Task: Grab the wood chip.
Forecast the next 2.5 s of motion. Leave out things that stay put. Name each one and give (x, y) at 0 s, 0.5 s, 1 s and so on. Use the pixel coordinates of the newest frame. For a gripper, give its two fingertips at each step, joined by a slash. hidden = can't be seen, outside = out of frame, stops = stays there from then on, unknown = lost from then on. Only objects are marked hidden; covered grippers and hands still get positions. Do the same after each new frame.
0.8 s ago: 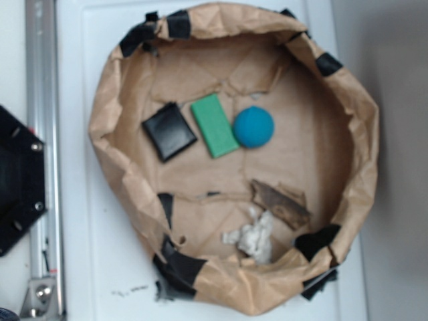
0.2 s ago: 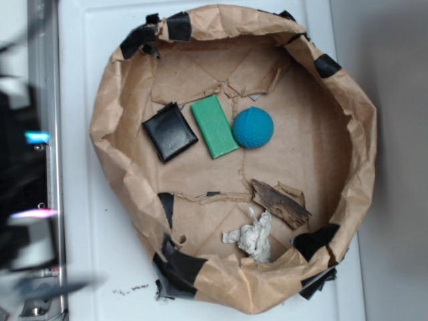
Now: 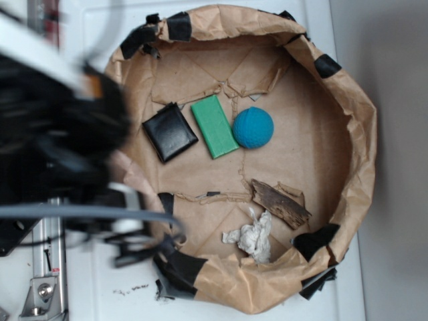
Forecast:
blue ball: (253, 127) (253, 127) hidden hidden (284, 157) hidden
crumpled white paper: (252, 237) (252, 237) (252, 237) (248, 239) (239, 240) (220, 239)
black robot gripper: (70, 120)/(77, 167) (193, 115)/(199, 159) (251, 150)/(261, 194) (263, 173)/(263, 215) (264, 171)/(258, 207) (247, 132)/(243, 157)

